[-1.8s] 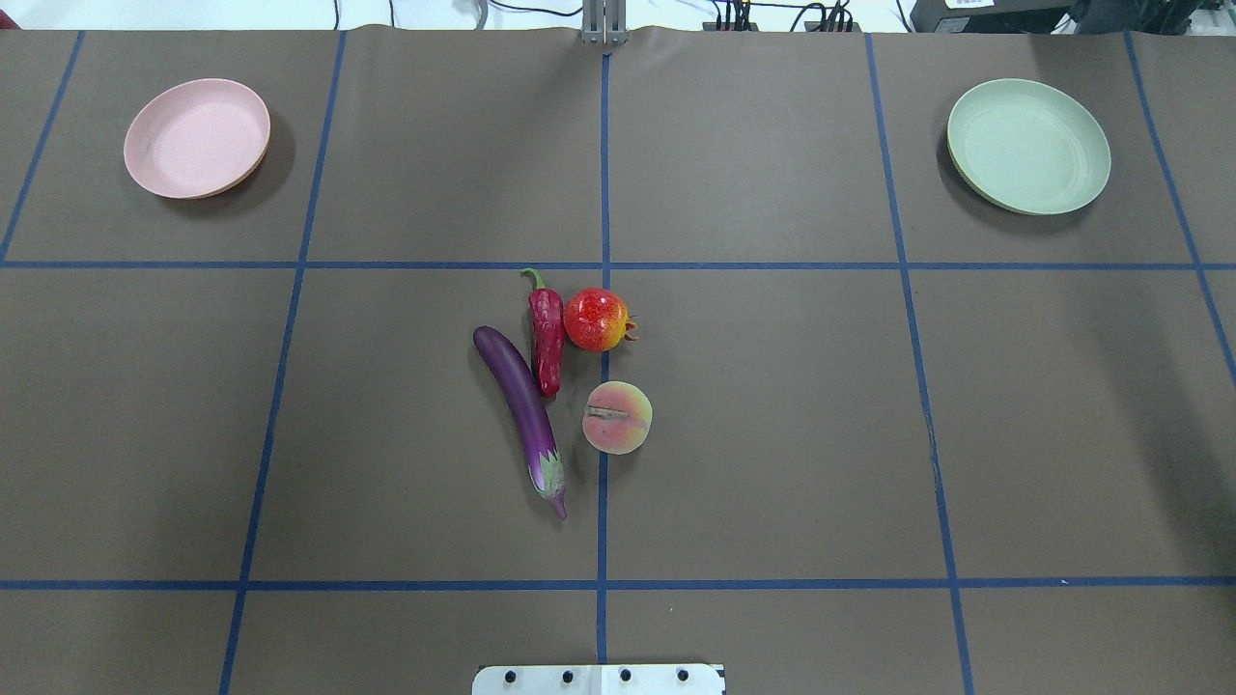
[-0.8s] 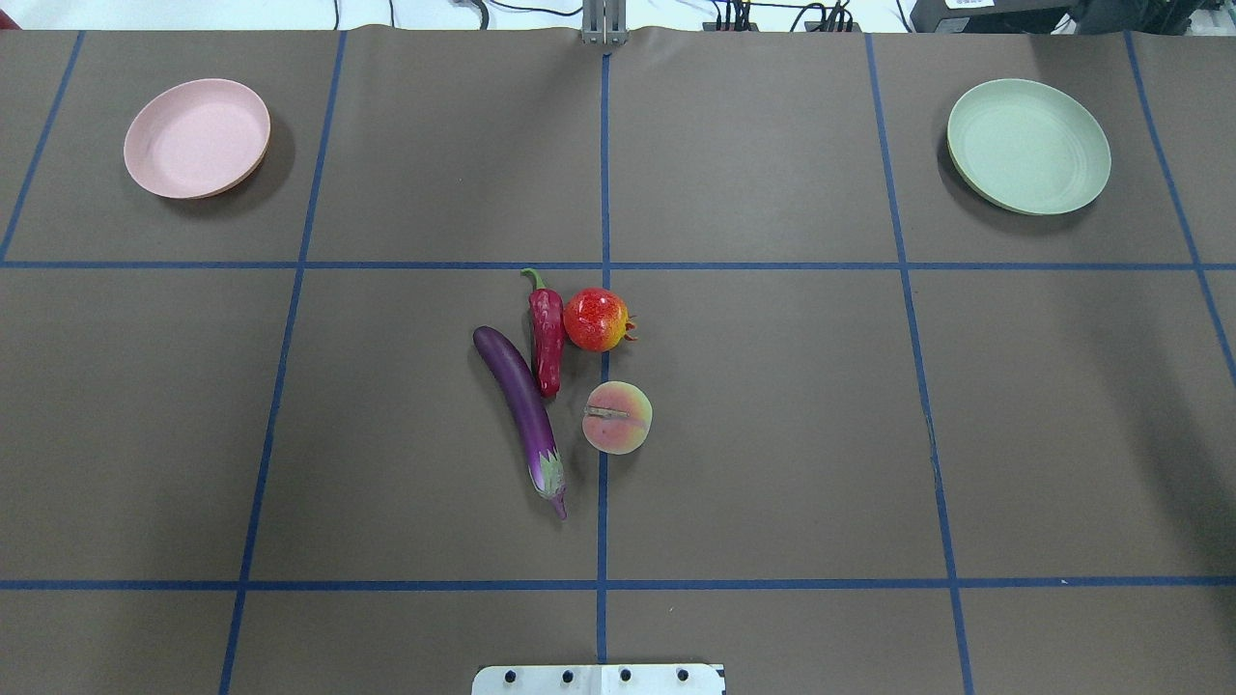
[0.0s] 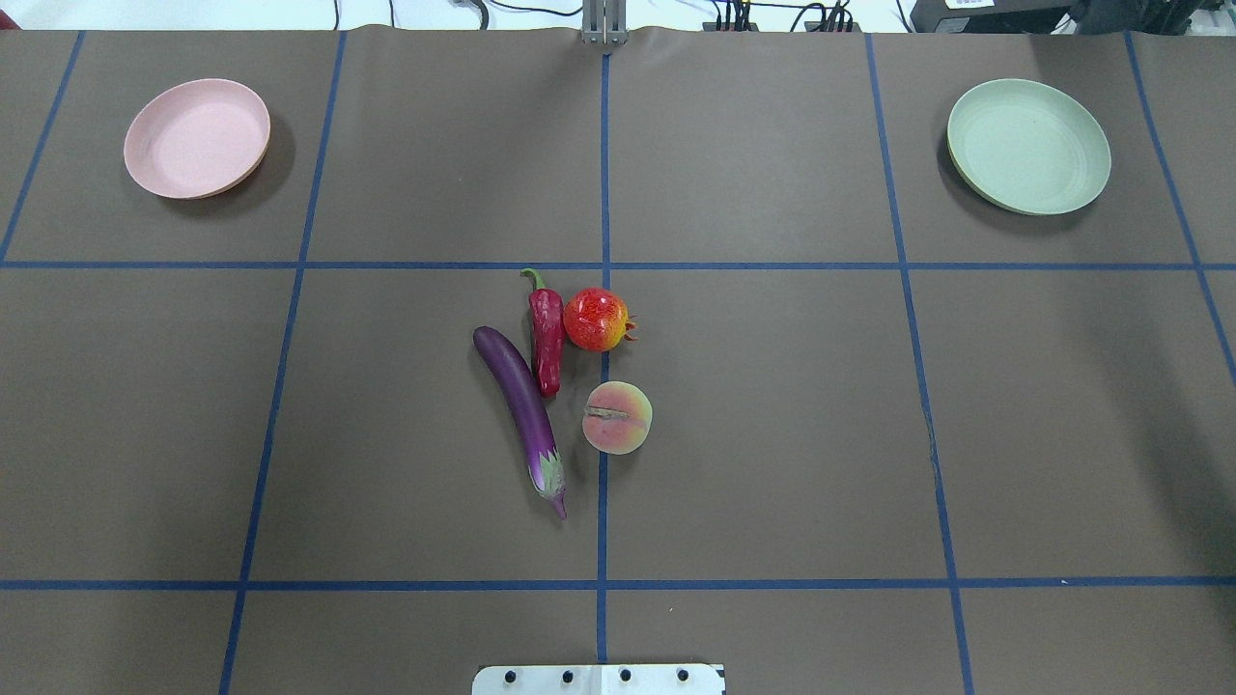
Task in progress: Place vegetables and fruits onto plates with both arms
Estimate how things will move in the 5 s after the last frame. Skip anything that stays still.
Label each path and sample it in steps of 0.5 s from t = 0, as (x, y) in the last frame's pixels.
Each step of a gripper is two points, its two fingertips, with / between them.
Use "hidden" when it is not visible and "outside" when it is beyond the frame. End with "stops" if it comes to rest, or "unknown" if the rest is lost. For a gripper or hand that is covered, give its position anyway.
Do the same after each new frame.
purple eggplant: (525, 413) (525, 413) (525, 413) (525, 413) (525, 413) (525, 413) (525, 413) (527, 416) (524, 408) (409, 318) (284, 212)
robot's left gripper: outside outside outside (60, 299)/(145, 291) (343, 366)/(426, 351) (454, 381)/(530, 370) (485, 383)/(557, 374) (496, 404)/(556, 397) (501, 402)/(533, 398) (398, 303)/(432, 302) (256, 164)/(290, 164)
robot's right gripper: outside outside outside (1225, 273)/outside (1209, 273)/outside (1206, 270)/outside (1205, 270)/outside (1204, 270)/outside (1202, 270)/outside (1193, 264)/outside (1112, 236)/(1180, 235)

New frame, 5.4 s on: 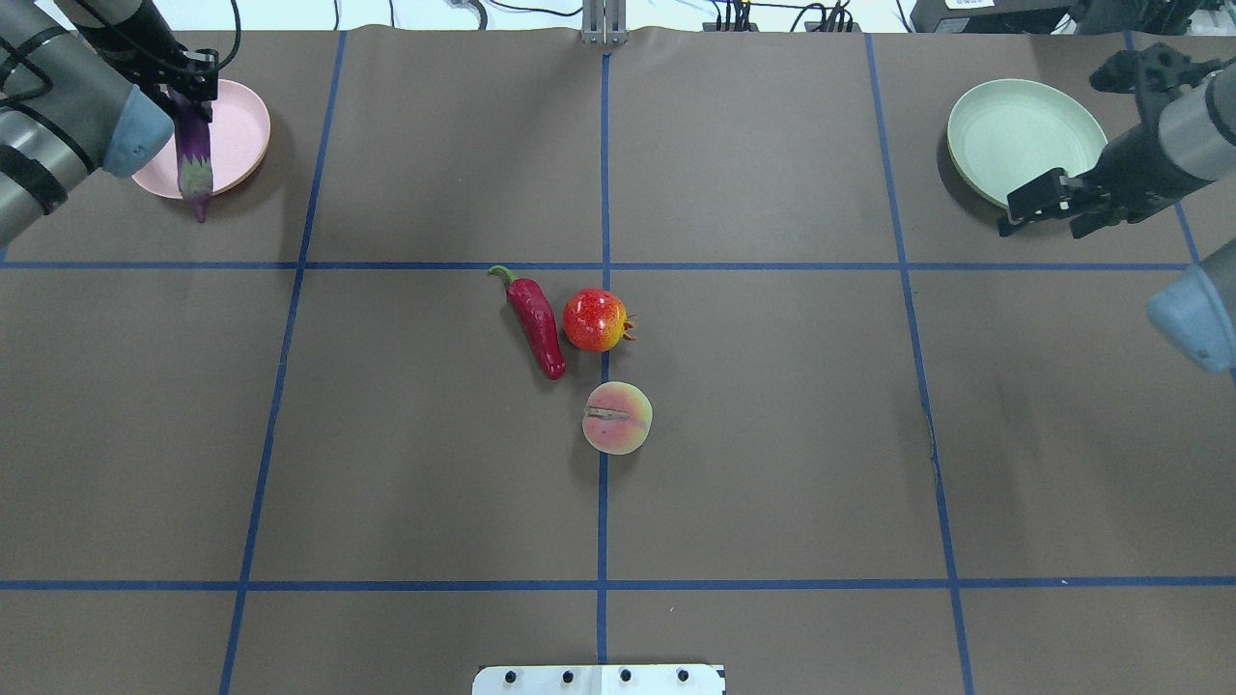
red pomegranate: (595, 319) (595, 319) (595, 319) (595, 319) (595, 319) (594, 319) (594, 315) (597, 309) (624, 280) (740, 195) (928, 115)
robot's left gripper: (180, 122)/(209, 120) (153, 120)/(182, 120) (156, 115)/(195, 116) (164, 79)/(236, 78) (221, 84)/(295, 69) (235, 103)/(308, 85) (225, 114)/(298, 95) (218, 123)/(291, 104) (253, 154)/(325, 131) (439, 269)/(505, 237) (517, 365)/(580, 332)
robot's right gripper: (1000, 232)/(1067, 233) (849, 248)/(919, 253) (731, 271)/(802, 285) (628, 289)/(699, 310) (589, 310)/(657, 332) (570, 307)/(634, 338) (568, 312)/(629, 345) (569, 303)/(621, 334) (581, 275)/(629, 307) (716, 181)/(766, 214) (899, 114)/(954, 133)

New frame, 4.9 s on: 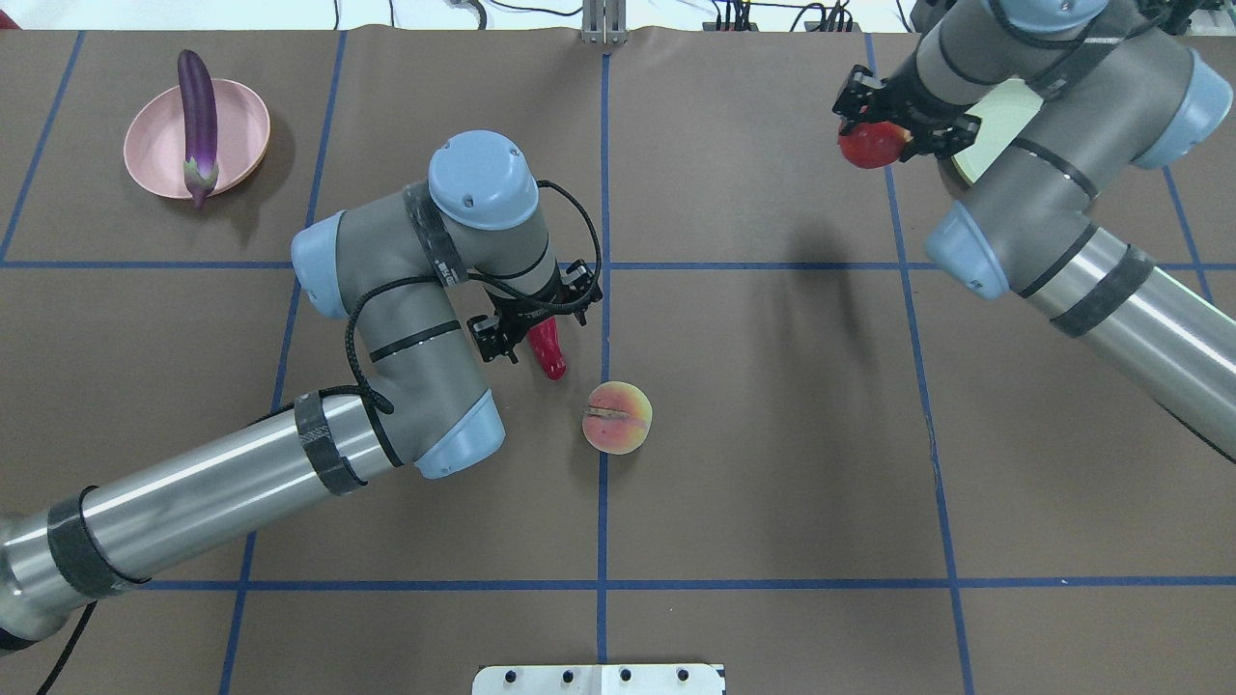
red chili pepper: (535, 322) (531, 322) (525, 322) (506, 247) (344, 159) (232, 132) (215, 129) (234, 127) stops
red pomegranate: (875, 137) (1000, 113) (1090, 118) (1063, 148) stops
robot's left gripper: (513, 354)/(576, 321) (509, 354)/(566, 326) (514, 327)/(537, 316) (495, 251)/(519, 241) (345, 156)/(372, 153) (222, 126)/(248, 128) (202, 121)/(228, 123) (195, 99)/(258, 102) (200, 86)/(270, 87) (217, 69)/(288, 65) (173, 105)/(255, 96)
robot's right gripper: (851, 130)/(904, 154) (1011, 96)/(1067, 107) (1063, 118)/(1120, 129) (1039, 148)/(1092, 158) (980, 125)/(1046, 137) (842, 150)/(913, 173) (640, 273)/(710, 308) (566, 339)/(632, 377) (572, 358)/(641, 390) (579, 392)/(648, 418) (579, 413)/(647, 437)

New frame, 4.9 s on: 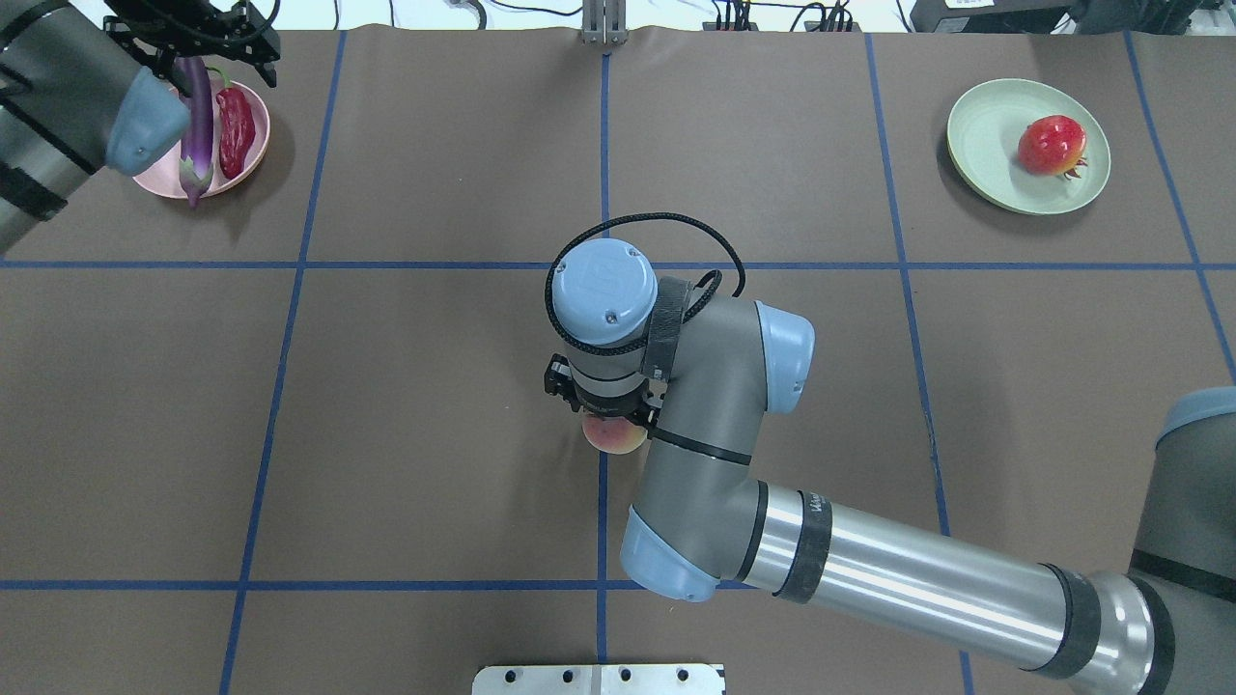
pink-yellow peach: (618, 417) (624, 404) (738, 242) (931, 124) (1002, 135) (1012, 159) stops
robot's left gripper: (194, 93)/(271, 85) (114, 145)/(206, 135) (61, 191)/(157, 181) (49, 204)/(145, 194) (50, 206)/(147, 196) (53, 207)/(149, 197) (26, 209)/(122, 206) outside outside outside outside
robot's right gripper: (580, 407)/(649, 432) (594, 400)/(651, 422) (703, 246)/(762, 268) (892, 133)/(952, 144) (967, 141)/(1025, 151) (976, 165)/(1041, 175) (1048, 77)/(1114, 99) (1187, 107)/outside outside outside outside

